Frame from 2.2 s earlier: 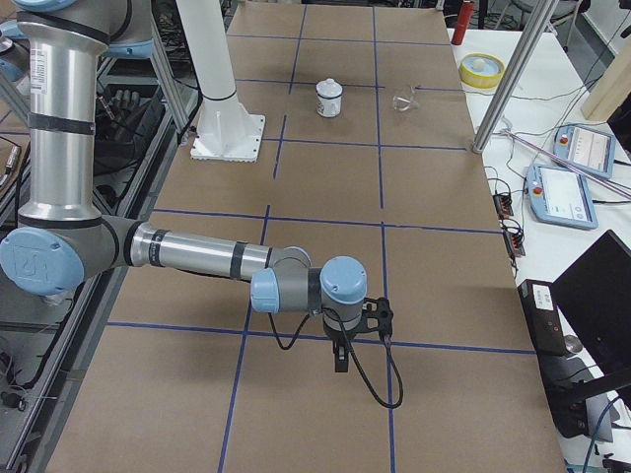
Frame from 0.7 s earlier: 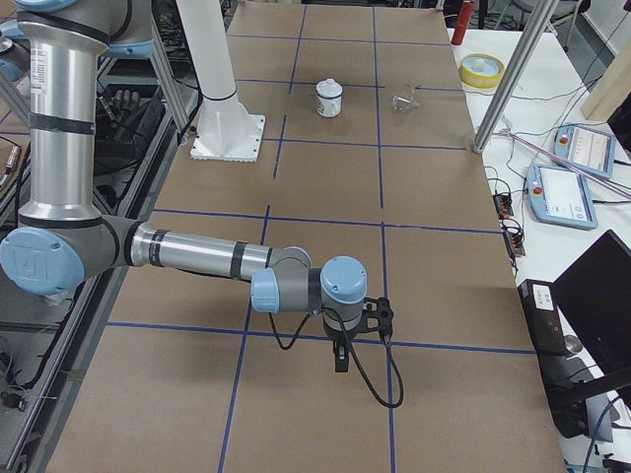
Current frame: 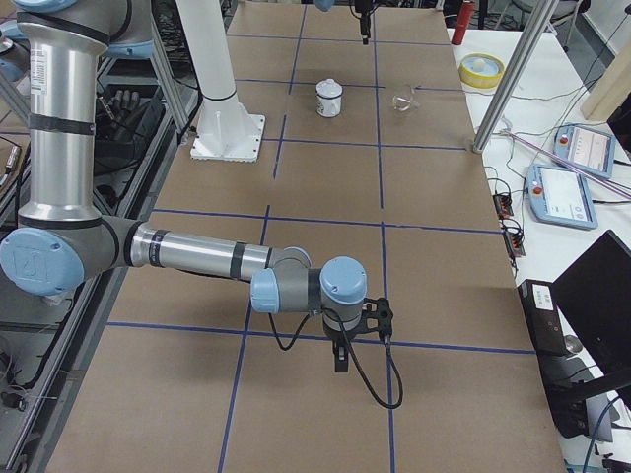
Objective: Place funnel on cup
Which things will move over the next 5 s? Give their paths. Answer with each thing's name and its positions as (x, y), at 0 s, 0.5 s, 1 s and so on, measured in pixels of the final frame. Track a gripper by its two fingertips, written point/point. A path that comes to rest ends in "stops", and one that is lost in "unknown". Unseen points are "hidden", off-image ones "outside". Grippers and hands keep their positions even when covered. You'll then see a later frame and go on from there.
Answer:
white lid with knob: (329, 88) (329, 88) (329, 88) (329, 88) (329, 88) (329, 88) (329, 88) (329, 88) (330, 86) (334, 78) (332, 64)
robot's left gripper: (362, 50)/(360, 56) (339, 72)/(342, 80) (328, 82)/(332, 91) (327, 81)/(331, 91) (328, 85)/(329, 86) (329, 82)/(330, 86) (328, 80)/(331, 89) (328, 83)/(331, 91) (329, 86)/(330, 91) (334, 73)/(334, 77) (331, 61)/(330, 65)

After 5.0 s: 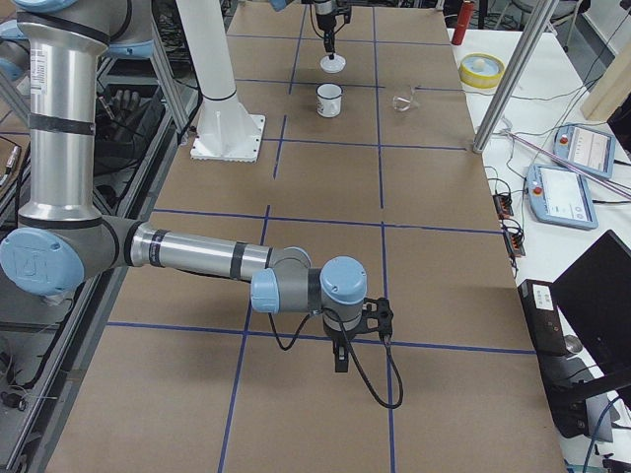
white lid with knob: (332, 63) (326, 72) (320, 82) (317, 87) stops
robot's left gripper: (331, 62)/(330, 66) (321, 79)/(320, 83) (318, 83)/(316, 87) (321, 78)/(317, 86) (349, 67)/(355, 71) (375, 84)/(390, 77) (388, 101)/(405, 92) (400, 95)/(417, 85) (406, 97)/(423, 86) (410, 99)/(420, 93) (413, 97)/(414, 97)

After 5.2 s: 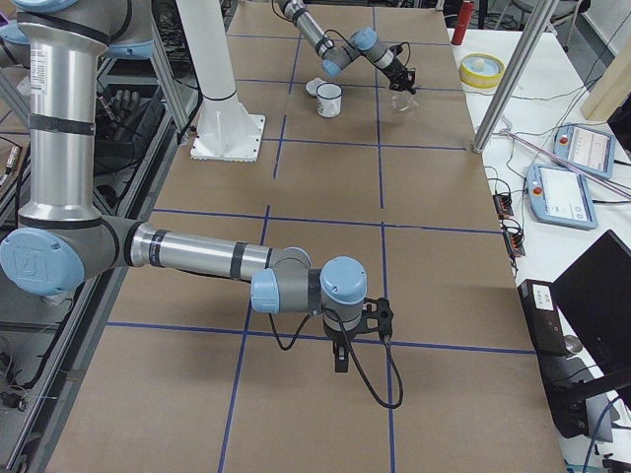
clear glass funnel: (404, 100) (389, 84) (374, 69) (359, 64) (342, 69) (333, 77) (330, 87) stops
robot's left gripper: (414, 95)/(415, 95) (412, 81)/(413, 81) (386, 68)/(387, 68) (364, 65)/(365, 66) (342, 74)/(343, 75) (330, 90)/(330, 91) (329, 96)/(329, 97) (326, 100)/(326, 101) (326, 96)/(326, 103) (342, 68)/(341, 79) (361, 32)/(356, 41)

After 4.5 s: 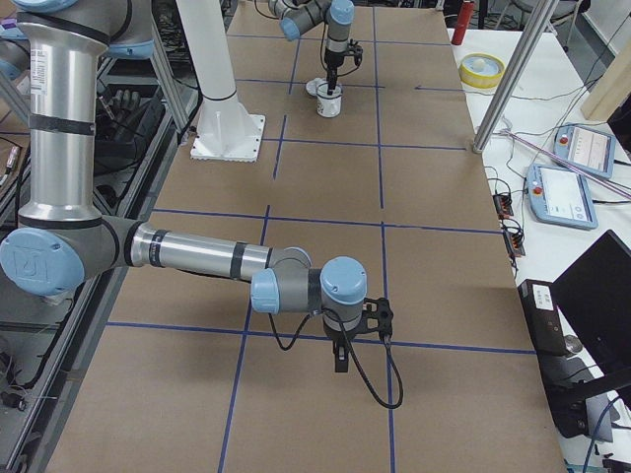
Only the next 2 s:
robot's left gripper: (340, 70)/(339, 81) (361, 35)/(356, 44) outside/(354, 10) outside outside

